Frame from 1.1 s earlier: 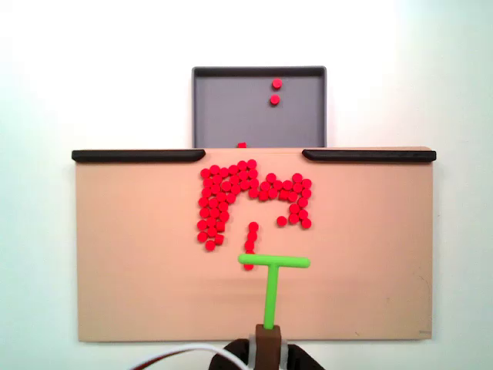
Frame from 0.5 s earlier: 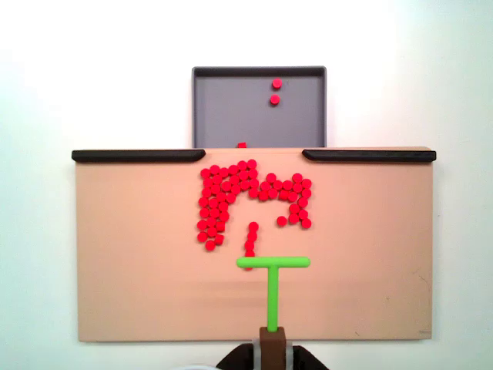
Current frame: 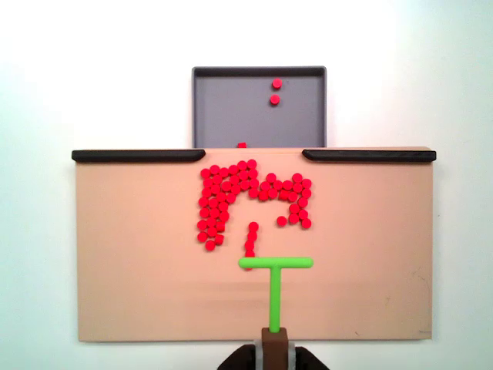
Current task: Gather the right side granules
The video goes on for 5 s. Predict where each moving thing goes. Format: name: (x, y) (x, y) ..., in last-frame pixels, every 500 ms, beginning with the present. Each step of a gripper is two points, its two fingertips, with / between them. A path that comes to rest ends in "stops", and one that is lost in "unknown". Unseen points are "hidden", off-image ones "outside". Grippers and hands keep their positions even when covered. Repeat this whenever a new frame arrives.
green T-shaped pusher with brown handle: (275, 308) (277, 308) (277, 330) (274, 329) (316, 336) (372, 328) (397, 287) (399, 256) (384, 239) (381, 230) (368, 225)
black robot gripper: (257, 345)/(294, 347) (260, 345)/(298, 345) (255, 368)/(292, 368) (255, 366)/(292, 368) (309, 368)/(344, 366) (381, 355)/(409, 341) (416, 317)/(434, 289) (421, 281)/(434, 252) (406, 261)/(417, 235) (402, 252)/(412, 225) (389, 245)/(398, 220)

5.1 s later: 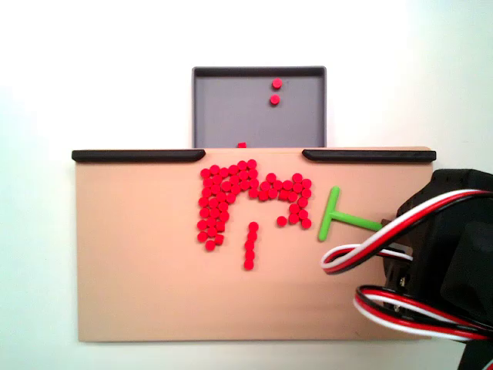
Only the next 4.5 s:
green T-shaped pusher with brown handle: (365, 224) (344, 214) (331, 209) (324, 206) (329, 204) (370, 218) (364, 274) (296, 314) (274, 320) (254, 319)
cluster of red granules: (287, 198) (283, 197) (274, 193) (267, 191) (263, 190) stops
black robot gripper: (386, 244)/(395, 219) (364, 232)/(373, 207) (350, 228)/(360, 203) (341, 224)/(352, 200) (347, 224)/(358, 199) (387, 247)/(403, 220) (363, 315)/(398, 301) (273, 350)/(310, 355) (251, 354)/(288, 360) (235, 354)/(272, 355)

